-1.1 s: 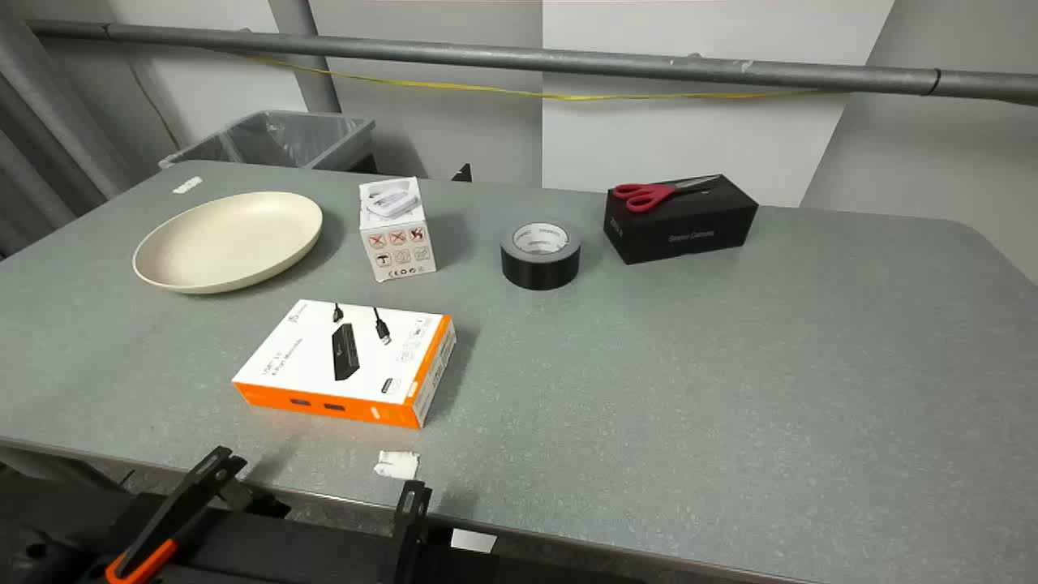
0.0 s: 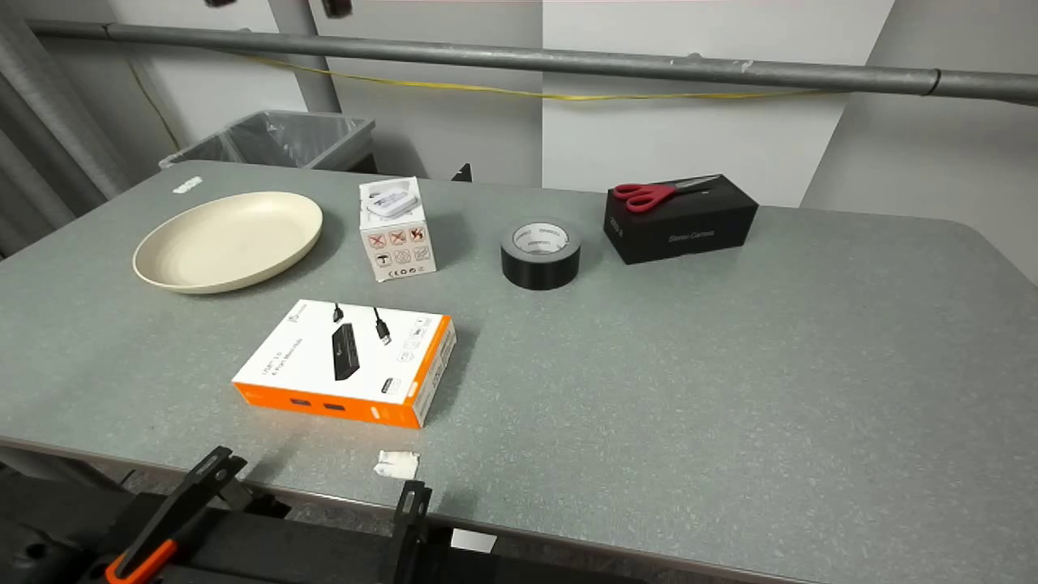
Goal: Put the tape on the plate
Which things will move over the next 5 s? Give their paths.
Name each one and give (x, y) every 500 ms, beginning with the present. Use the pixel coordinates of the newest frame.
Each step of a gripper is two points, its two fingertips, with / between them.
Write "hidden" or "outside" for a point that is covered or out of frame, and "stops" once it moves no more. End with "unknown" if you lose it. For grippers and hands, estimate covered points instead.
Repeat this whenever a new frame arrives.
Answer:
black duct tape roll: (540, 255) (540, 255) (540, 255) (540, 255) (540, 255) (539, 254) (535, 239) (523, 163) (388, 101) (368, 104) (315, 110)
black robot gripper: (222, 3)/(337, 15) (365, 95)/(447, 112) (400, 117)/(472, 135) (436, 173)/(491, 191) (472, 214)/(519, 231) (495, 222)/(534, 237) (510, 218)/(527, 230) (491, 148)/(505, 156) (345, 84)/(365, 92) (324, 88)/(344, 96) (268, 94)/(290, 102)

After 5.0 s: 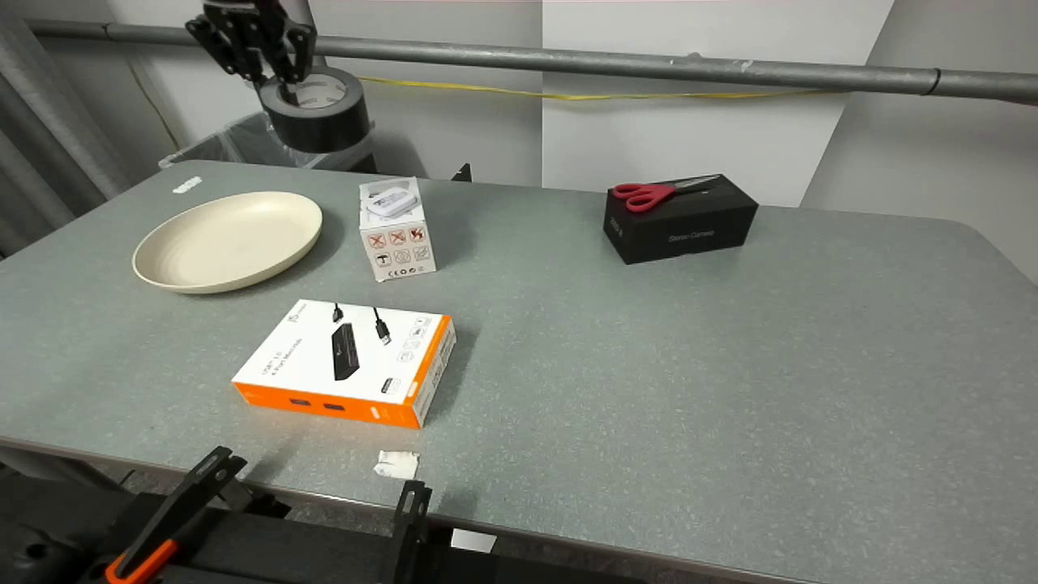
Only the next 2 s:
black duct tape roll: (315, 110) (230, 148) (242, 200) (243, 210) (244, 221)
black robot gripper: (268, 94)/(290, 102) (179, 137)/(204, 140) (191, 193)/(216, 191) (186, 200)/(224, 198) (181, 207)/(232, 204)

